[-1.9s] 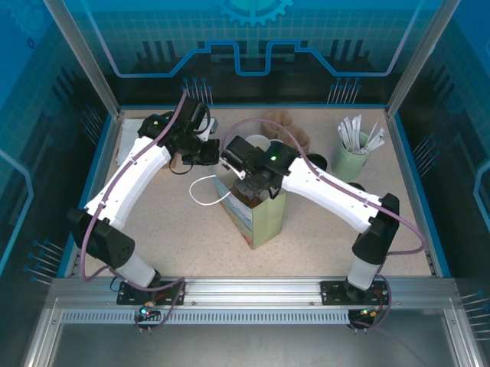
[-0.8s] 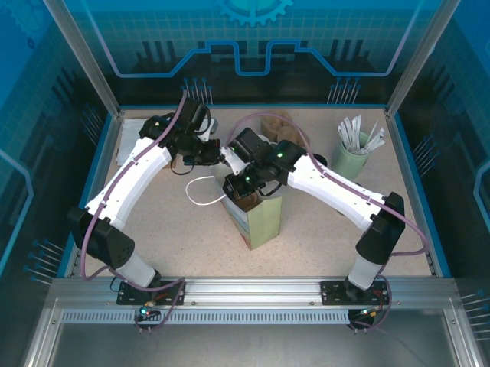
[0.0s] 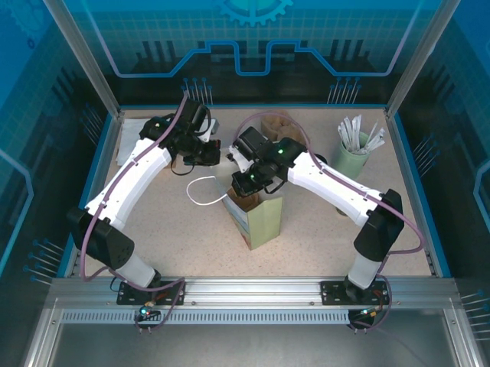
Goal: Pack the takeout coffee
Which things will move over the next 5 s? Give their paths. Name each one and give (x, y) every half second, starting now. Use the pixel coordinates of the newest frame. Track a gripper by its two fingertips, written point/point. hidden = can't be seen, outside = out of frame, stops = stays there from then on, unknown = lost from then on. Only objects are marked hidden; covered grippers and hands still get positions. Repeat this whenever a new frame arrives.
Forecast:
robot's right gripper: (238, 191)/(240, 190) (251, 187)/(253, 186) (253, 193)/(256, 190) (254, 201)/(259, 197) (253, 204)/(258, 199) (252, 207)/(258, 202) (250, 204)/(256, 199) (251, 202)/(257, 197) (252, 201)/(258, 196) (251, 201)/(258, 196) (250, 191)/(258, 186)

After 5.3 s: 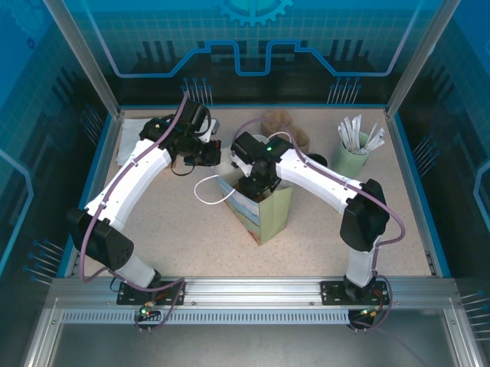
robot's right gripper: (250, 193)/(258, 188) (251, 196)/(259, 191) (251, 197)/(259, 192) (252, 197)/(259, 191) (252, 196)/(259, 191) (252, 197)/(259, 192) (254, 202)/(261, 197) (250, 197)/(258, 192) (244, 180)/(252, 175) (246, 159)/(255, 155) (276, 148)/(286, 144)

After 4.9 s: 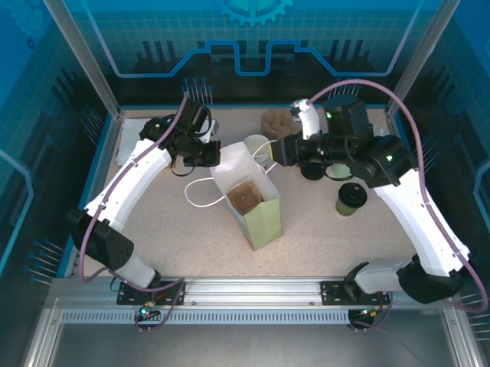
green coffee cup with black lid: (351, 199) (351, 199) (351, 199) (351, 199) (351, 199) (351, 199) (350, 199) (350, 199) (351, 193) (329, 183) (291, 172)
robot's left gripper: (217, 161)/(217, 161) (214, 160)/(215, 160) (207, 156)/(219, 156) (184, 150)/(212, 151) (175, 154)/(204, 154) (176, 154)/(204, 153) (176, 154)/(204, 153) (176, 154)/(204, 153) (176, 154)/(204, 153) (188, 158)/(213, 157) (200, 163)/(218, 161)
robot's right gripper: (270, 149)/(281, 144) (307, 153)/(320, 150) (342, 164)/(367, 167) (340, 194)/(371, 199) (339, 200)/(369, 207) (336, 198)/(365, 204) (335, 197)/(363, 203) (337, 194)/(363, 199) (341, 193)/(366, 197) (330, 170)/(358, 170) (289, 156)/(318, 147)

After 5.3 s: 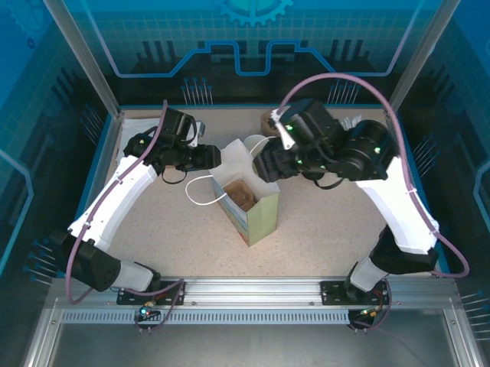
green coffee cup with black lid: (268, 166) (261, 175) (255, 183) (249, 191) (245, 195) (247, 195) (248, 196) (249, 198) (250, 199) (251, 201) (251, 203)
robot's right gripper: (262, 164)/(290, 151) (229, 181)/(254, 167) (237, 190)/(260, 177) (239, 191)/(262, 178) (230, 194)/(253, 180) (238, 194)/(260, 180) (242, 203)/(264, 188) (242, 205)/(263, 191) (244, 210)/(264, 196) (247, 214)/(267, 200) (247, 216)/(266, 202)

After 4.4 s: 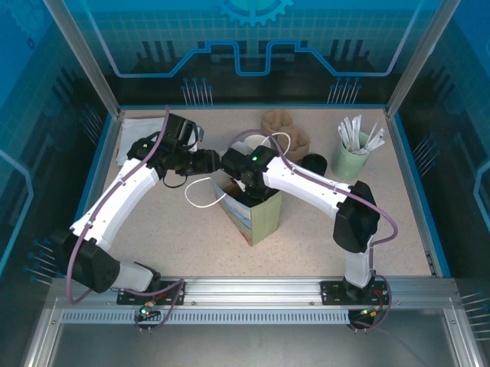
robot's right gripper: (247, 214)/(267, 200) (247, 216)/(267, 202) (246, 217)/(265, 203) (246, 217)/(264, 203) (245, 217)/(264, 202) (245, 217)/(263, 202) (243, 219)/(265, 201) (242, 216)/(264, 198) (240, 213)/(263, 196) (238, 207)/(262, 190) (237, 202)/(262, 185)

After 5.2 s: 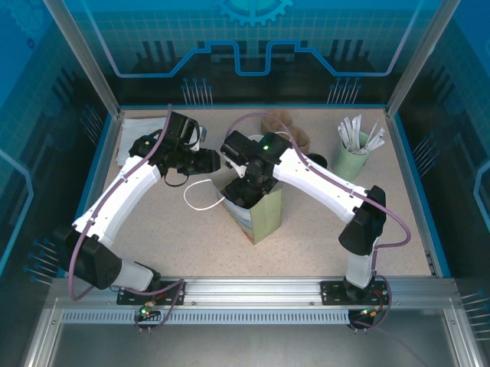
robot's left gripper: (204, 167)/(217, 165) (203, 165)/(218, 163) (202, 164)/(219, 162) (199, 162)/(219, 159) (196, 159)/(217, 156) (196, 161)/(217, 157) (201, 169)/(218, 165) stops
robot's right gripper: (237, 202)/(262, 185) (238, 201)/(262, 185) (238, 201)/(263, 184) (236, 191)/(261, 175) (241, 182)/(261, 169) (240, 188)/(260, 175) (238, 198)/(261, 181) (240, 205)/(263, 188) (242, 210)/(264, 193) (246, 214)/(265, 199) (245, 211)/(263, 197)

